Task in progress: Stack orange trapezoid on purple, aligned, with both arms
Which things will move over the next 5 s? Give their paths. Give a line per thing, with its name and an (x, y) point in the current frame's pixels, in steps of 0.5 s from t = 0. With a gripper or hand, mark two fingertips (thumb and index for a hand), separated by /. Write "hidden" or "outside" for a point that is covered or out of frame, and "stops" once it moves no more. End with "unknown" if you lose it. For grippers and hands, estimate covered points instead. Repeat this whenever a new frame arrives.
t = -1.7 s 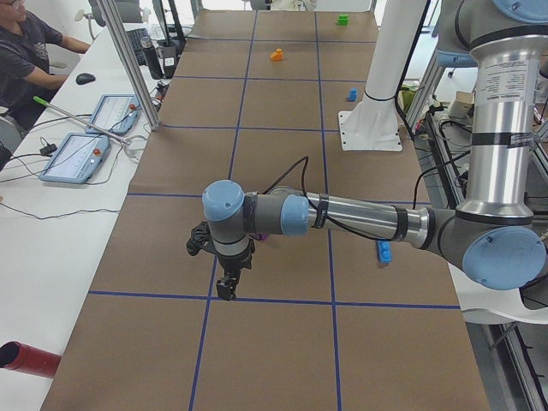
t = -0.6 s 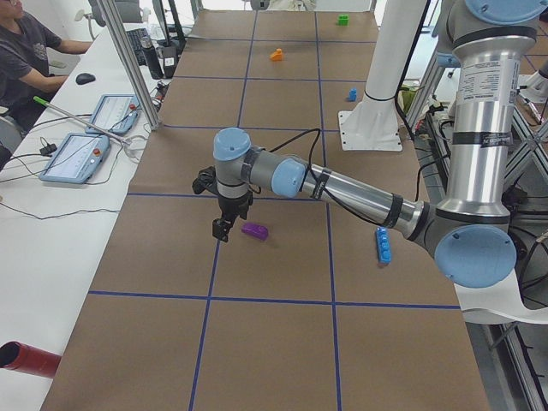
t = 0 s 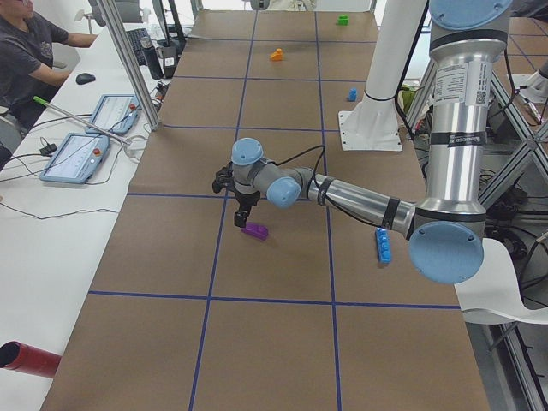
purple trapezoid block: (254, 230) (254, 230) (254, 227) (252, 220) (251, 214) (247, 187) (239, 145) (240, 125) (246, 118) (247, 121) (248, 124)
human hand on the left: outside outside outside outside (15, 112)/(12, 121) (20, 114)/(16, 123) (28, 118)/(23, 127) (36, 115)/(33, 122) (43, 106)/(44, 113) outside outside
robot's left gripper: (242, 226)/(253, 206) (250, 233)/(260, 214) (255, 238)/(265, 220) (258, 240)/(265, 227) (260, 232)/(263, 225) (246, 194)/(251, 188) (239, 146)/(244, 141) (247, 123)/(251, 119) (250, 126)/(254, 122) (252, 129)/(256, 125) (249, 128)/(259, 121)

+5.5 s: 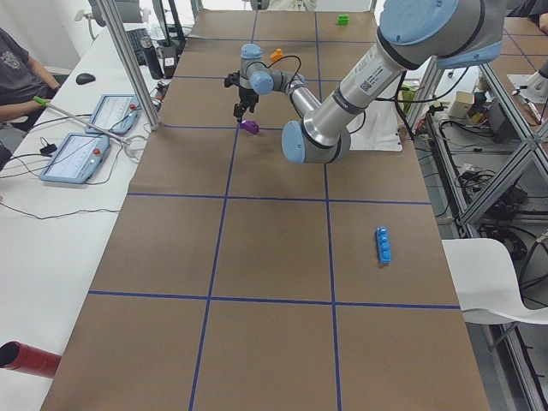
orange trapezoid block: (277, 55) hidden hidden hidden hidden hidden hidden hidden (248, 79) hidden hidden
robot's left gripper: (238, 121)/(249, 112) (232, 111)/(243, 101) (231, 104)/(242, 93) (233, 105)/(243, 94) (234, 106)/(245, 95) (235, 108)/(245, 97) (231, 112)/(242, 101) (218, 135)/(231, 124) (202, 177)/(219, 163) (198, 197)/(216, 182) (198, 199)/(216, 184)
robot's right gripper: (258, 10)/(258, 5) (263, 25)/(263, 20) (270, 45)/(270, 38) (276, 55)/(275, 47) (278, 58)/(277, 50) (277, 58)/(277, 55) (267, 57)/(268, 54) (248, 59)/(250, 56) (246, 79)/(250, 76) (244, 111)/(249, 108) (247, 119)/(253, 116)

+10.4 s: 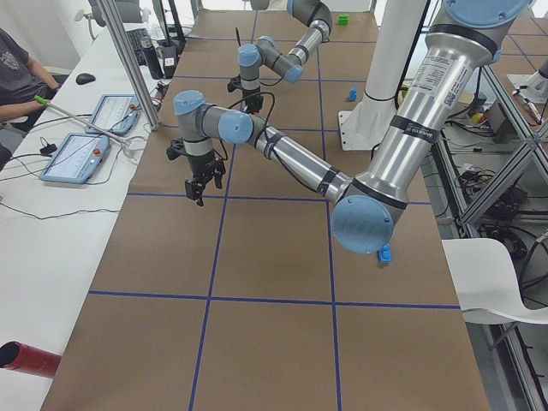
robot's left gripper: (201, 205)/(219, 189) (201, 204)/(219, 189) (202, 205)/(219, 189) (202, 205)/(219, 189) (202, 204)/(219, 189) (203, 207)/(221, 191) (207, 230)/(226, 213) (216, 260)/(236, 238) (229, 290)/(246, 264) (235, 301)/(249, 273) (235, 302)/(248, 273)
robot's right gripper: (251, 123)/(255, 119) (252, 124)/(256, 120) (252, 125)/(255, 121) (251, 126)/(254, 122) (246, 124)/(253, 116) (232, 106)/(242, 97) (227, 66)/(232, 57) (243, 29)/(242, 21) (258, 13)/(257, 6) (263, 11)/(263, 5) (263, 9)/(264, 3)

